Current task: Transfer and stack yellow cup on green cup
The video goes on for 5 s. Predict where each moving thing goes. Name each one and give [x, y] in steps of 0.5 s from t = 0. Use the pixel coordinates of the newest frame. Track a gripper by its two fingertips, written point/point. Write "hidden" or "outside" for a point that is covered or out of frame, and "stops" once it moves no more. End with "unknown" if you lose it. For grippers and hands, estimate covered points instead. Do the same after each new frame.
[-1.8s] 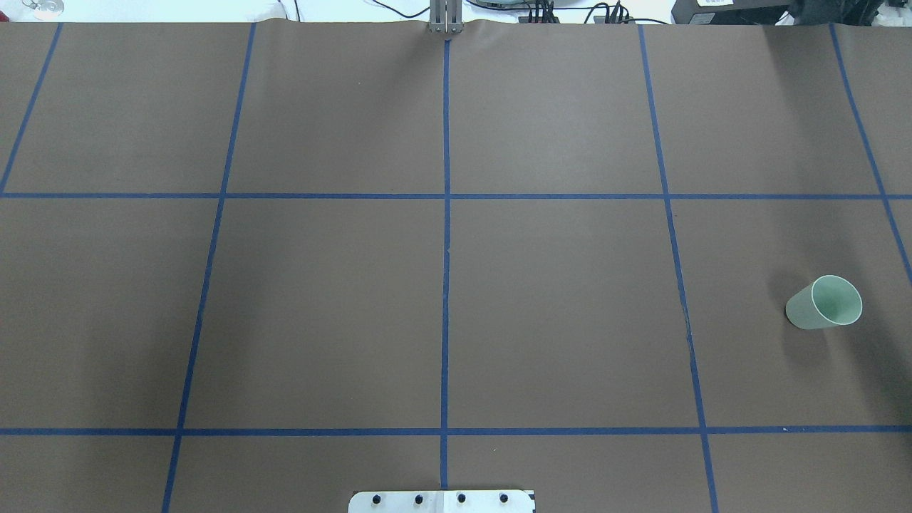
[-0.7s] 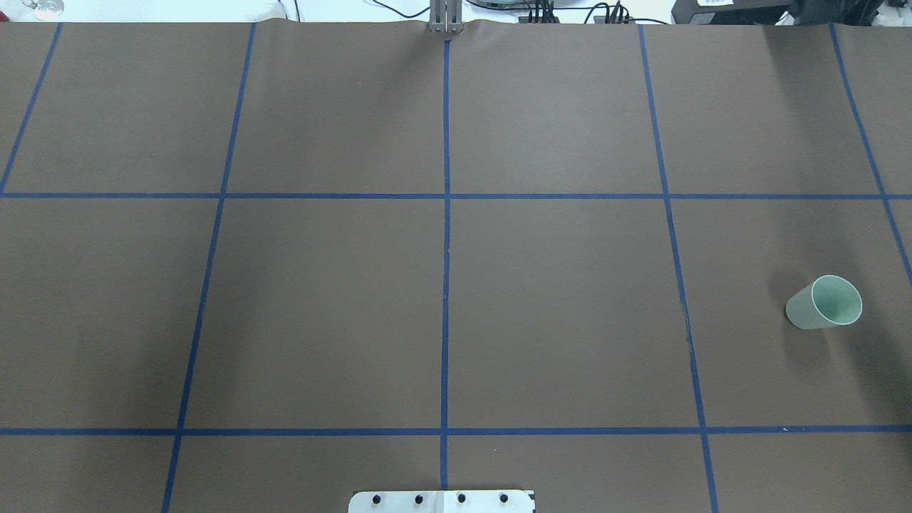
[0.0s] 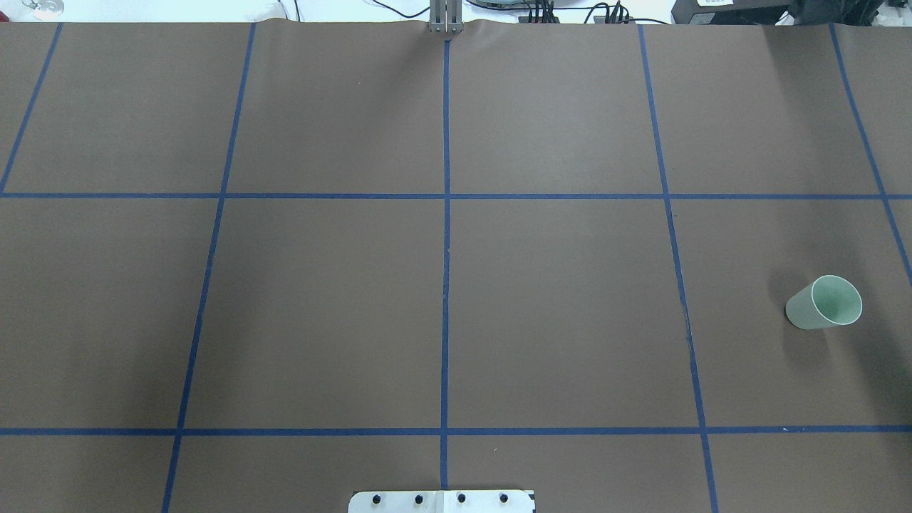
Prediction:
robot's right gripper: outside outside outside outside outside outside outside outside [911, 233]/outside [905, 236]/outside [893, 239]/outside

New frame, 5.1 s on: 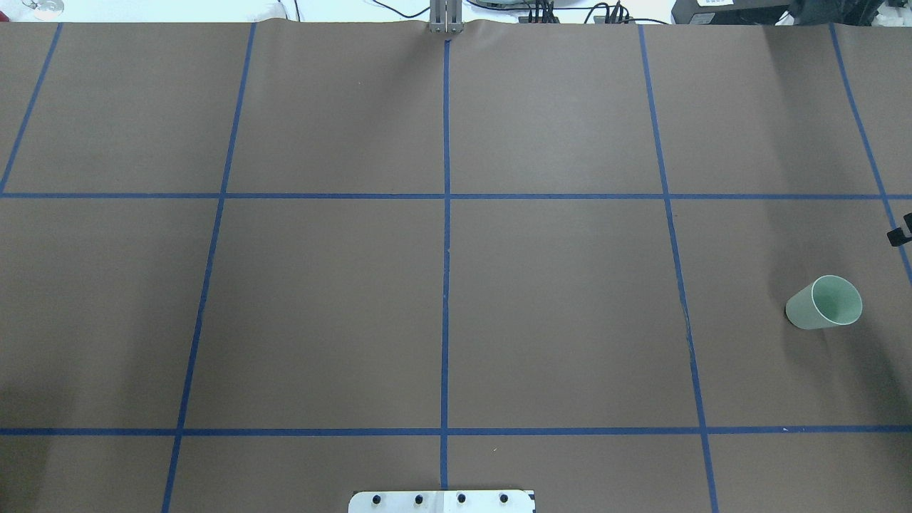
yellow cup: hidden hidden hidden hidden hidden [135, 123] [232, 133] [363, 163] [425, 209] [451, 218] [463, 218]
robot's left gripper: outside outside outside outside outside [20, 188]/[67, 166] [228, 121]/[277, 123] [368, 171]/[403, 202] [428, 202]/[451, 246] [454, 204]/[475, 250] [460, 205]/[482, 251]
robot's right gripper: [891, 240]/outside [881, 241]/outside [879, 238]/outside [879, 237]/outside [882, 241]/outside [884, 239]/outside [888, 231]/outside [881, 216]/outside [830, 187]/[873, 180] [716, 184]/[756, 189] [608, 203]/[654, 214]

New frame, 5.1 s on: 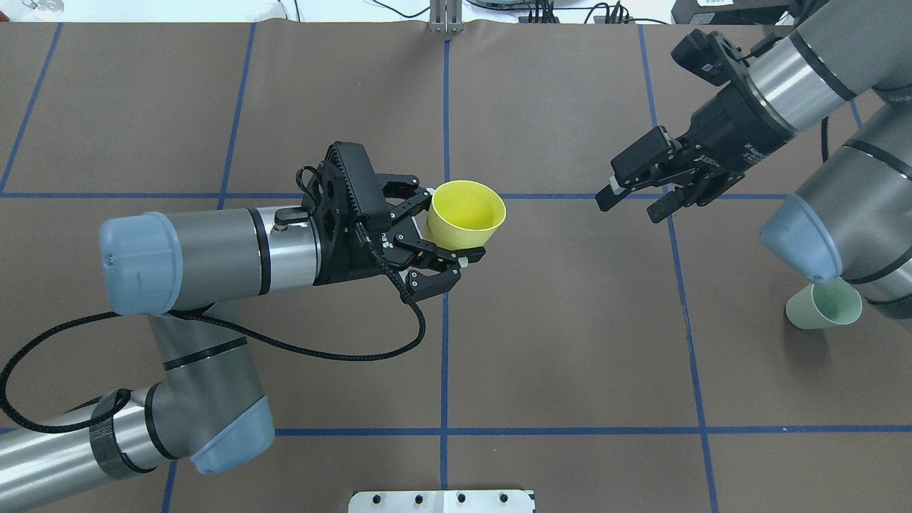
yellow cup: [463, 218] [458, 219] [458, 220] [466, 224] [469, 227] [470, 228] [470, 228] [470, 228] [470, 229] [474, 227] [547, 181]
robot's left gripper: [460, 205]/[482, 251] [454, 207]/[476, 253] [455, 207]/[477, 253] [463, 210]/[485, 257] [467, 214]/[489, 261] [468, 215]/[490, 261] [468, 215]/[490, 261] [468, 215]/[490, 262] [468, 213]/[493, 266] [465, 211]/[496, 274] [464, 211]/[495, 274]
robot's right gripper: [601, 206]/[648, 217] [541, 213]/[594, 228] [509, 218]/[566, 237] [490, 219]/[549, 239] [485, 222]/[543, 242] [470, 234]/[525, 250] [467, 238]/[514, 251] [485, 247]/[492, 249] [488, 247]/[493, 248] [497, 238]/[500, 239] [561, 193]/[563, 195]

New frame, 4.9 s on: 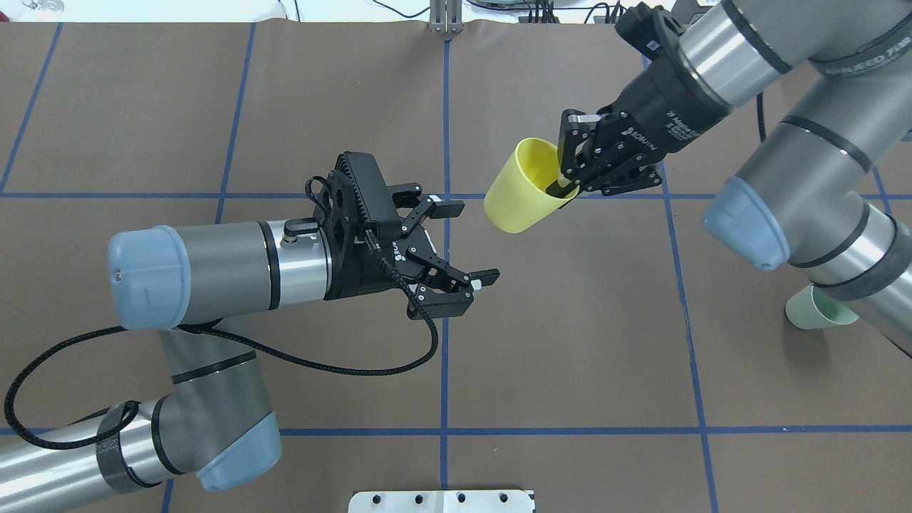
yellow cup: [529, 187] [654, 150] [730, 185] [801, 227] [863, 268] [866, 281] [860, 286] [855, 290] [847, 293] [836, 298] [836, 298]
robot's left gripper: [465, 211]/[496, 274] [460, 211]/[491, 273] [457, 211]/[488, 273] [456, 206]/[488, 268] [454, 204]/[487, 264] [454, 203]/[487, 263] [454, 203]/[487, 264] [453, 203]/[487, 264] [454, 203]/[487, 264] [435, 188]/[471, 243] [313, 127]/[359, 165]
robot's right gripper: [547, 201]/[550, 202] [670, 163]/[672, 165] [798, 209]/[800, 211] [863, 244]/[865, 246] [883, 278]/[886, 279] [887, 291]/[890, 293] [879, 298]/[882, 299] [876, 300]/[879, 301] [872, 299]/[876, 301] [849, 275]/[900, 294] [887, 220]/outside

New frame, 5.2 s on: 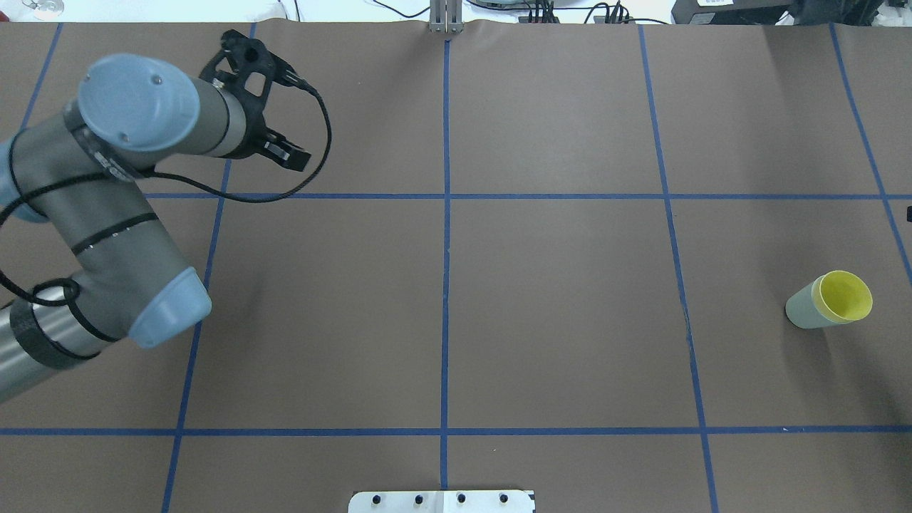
robot's left gripper: [242, 121]/[294, 153] [39, 97]/[103, 118] outside outside outside outside outside stops
robot's right gripper: [910, 215]/outside outside outside outside outside outside outside outside stops

